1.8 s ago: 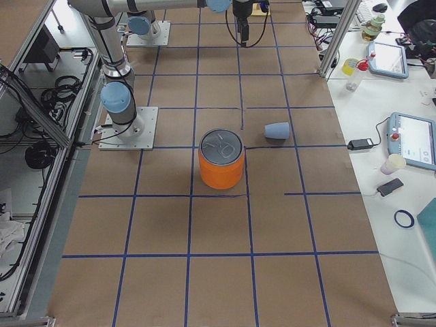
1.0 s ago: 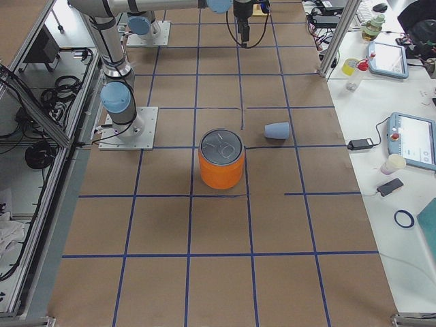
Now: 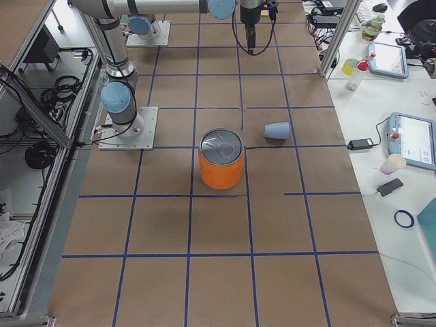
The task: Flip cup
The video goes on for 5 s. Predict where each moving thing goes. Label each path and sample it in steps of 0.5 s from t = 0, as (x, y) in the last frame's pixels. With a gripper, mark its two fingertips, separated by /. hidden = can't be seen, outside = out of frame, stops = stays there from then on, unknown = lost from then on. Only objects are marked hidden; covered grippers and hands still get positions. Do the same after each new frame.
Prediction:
light blue cup: (277, 131) (277, 131) (277, 131) (277, 130) (277, 128) (272, 110) (265, 79) (259, 66) (255, 61) (248, 61) (244, 62)
left gripper: (251, 55)/(251, 50) (265, 87)/(264, 80) (279, 119)/(278, 110) (285, 135)/(284, 125) (284, 136)/(283, 125) (280, 116)/(277, 107) (274, 83)/(268, 76) (267, 66)/(259, 62) (260, 58)/(250, 58) (253, 57)/(243, 58) (249, 56)/(238, 58)

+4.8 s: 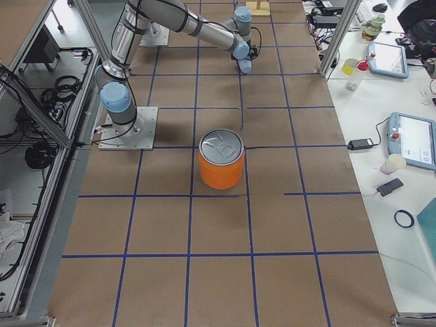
left gripper: (249, 59)/(238, 60) (251, 51)/(239, 53) (252, 44)/(240, 46) (247, 40)/(236, 39) (239, 38)/(231, 34) (234, 44)/(231, 39) (231, 48)/(231, 42) stops
right gripper: outside outside outside outside outside outside (248, 40)/(254, 40) (247, 48)/(253, 48) (247, 53)/(252, 54) (249, 53)/(252, 53) (251, 52)/(253, 52)

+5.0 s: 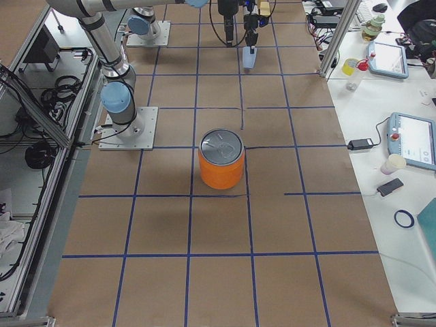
light blue cup: (249, 57) (254, 44) (258, 31) (263, 22) (265, 20) (265, 25) stops
right gripper: (251, 52)/(253, 53) (255, 40)/(257, 41) (259, 28)/(261, 30) (263, 21)/(264, 23) (265, 20)/(265, 22) (264, 24)/(265, 27) outside outside outside outside outside

